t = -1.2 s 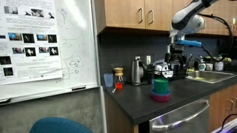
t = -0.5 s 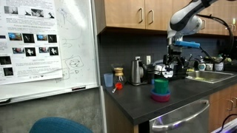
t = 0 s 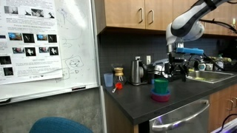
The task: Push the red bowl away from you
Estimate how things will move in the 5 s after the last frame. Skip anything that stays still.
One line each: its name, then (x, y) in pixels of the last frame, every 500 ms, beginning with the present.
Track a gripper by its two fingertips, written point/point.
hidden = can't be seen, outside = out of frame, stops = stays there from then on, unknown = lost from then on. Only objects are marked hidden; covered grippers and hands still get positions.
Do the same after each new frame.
red bowl: (160, 96) (160, 96) (160, 96) (160, 96) (160, 96) (155, 94) (146, 90) (138, 87) (131, 86) (129, 86) (129, 86)
blue bowl: (160, 93) (160, 93) (160, 93) (160, 93) (160, 93) (155, 91) (146, 87) (138, 85) (131, 83) (129, 83) (129, 83)
green cup: (161, 86) (161, 86) (161, 86) (161, 86) (160, 86) (155, 85) (145, 82) (136, 80) (130, 79) (128, 79) (127, 79)
gripper: (183, 82)/(172, 82) (180, 85)/(169, 86) (178, 90)/(167, 92) (179, 96)/(169, 98) (178, 99)/(169, 101) (170, 92)/(163, 94) (156, 87)/(149, 89) (145, 84)/(140, 85) (139, 82)/(134, 82) stops

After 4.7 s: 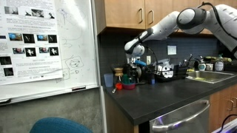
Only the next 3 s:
gripper: (137, 83)/(132, 83) (140, 84)/(134, 84) (148, 88)/(141, 89) (167, 89)/(159, 92) (183, 85)/(176, 88) (196, 72)/(188, 76) (198, 65)/(189, 67)

